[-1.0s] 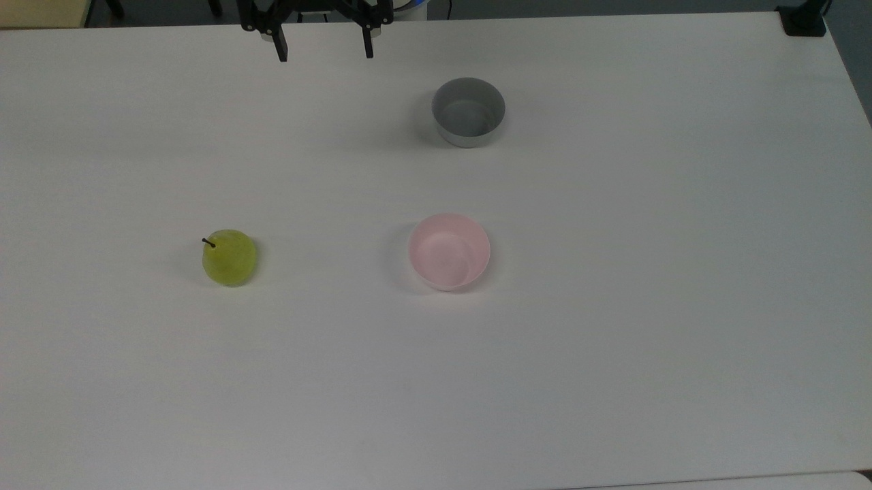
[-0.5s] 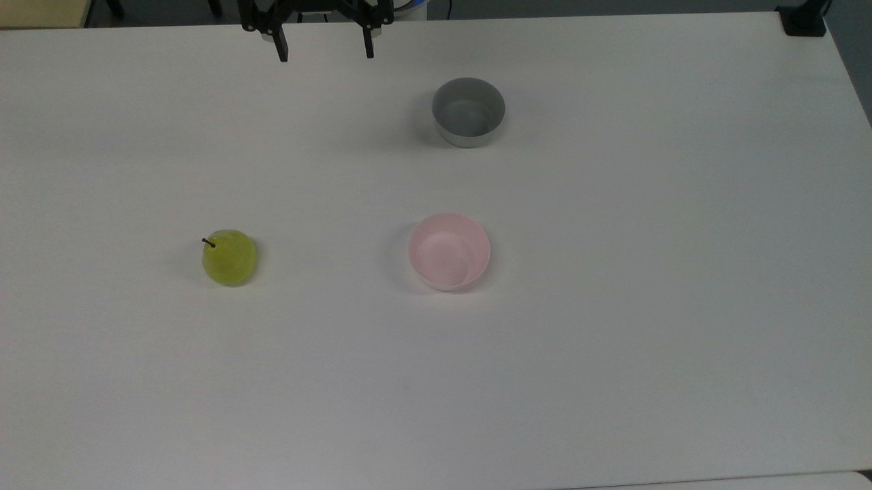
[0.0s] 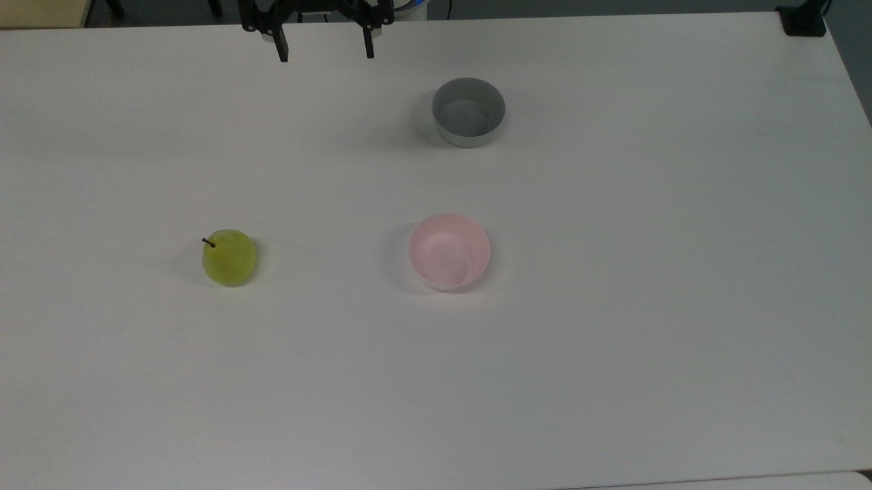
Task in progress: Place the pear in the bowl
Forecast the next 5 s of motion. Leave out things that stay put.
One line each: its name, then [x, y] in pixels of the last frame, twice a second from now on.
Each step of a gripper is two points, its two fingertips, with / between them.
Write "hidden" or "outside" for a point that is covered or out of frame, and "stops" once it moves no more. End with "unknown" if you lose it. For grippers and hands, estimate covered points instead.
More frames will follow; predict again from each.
green pear: [230, 257] [230, 257] [230, 257] [230, 257] [230, 257] [230, 257] [230, 257] [230, 257] [230, 257] [233, 260] [230, 235]
gripper: [288, 57]/[366, 53] [287, 58]/[365, 52] [239, 65]/[314, 45] [193, 81]/[267, 63] [164, 117]/[239, 109] [172, 163]/[242, 165] [178, 214]/[244, 219] [182, 242]/[246, 247] [188, 253]/[249, 258] [206, 260]/[246, 263] [204, 237]/[244, 240]

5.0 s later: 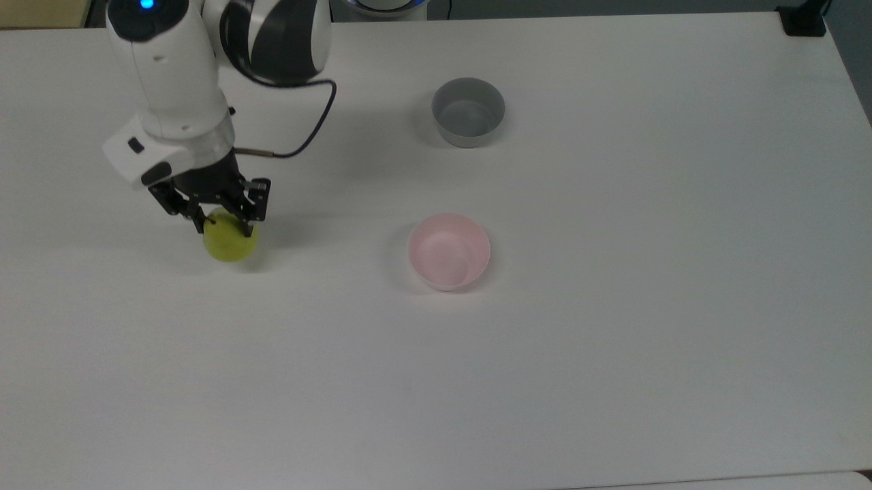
green pear: [230, 234] [249, 168] [300, 132] [376, 130] [425, 187] [454, 230] [461, 249] [455, 254] stops
gripper: [203, 235]/[244, 238] [220, 165]/[265, 166] [270, 129]/[317, 126] [352, 126]/[398, 118] [401, 183]/[444, 176] [435, 231]/[474, 223] [443, 251]/[480, 243] [436, 257]/[475, 248] [409, 247]/[471, 235] [357, 151]/[427, 144] [304, 47]/[379, 43]

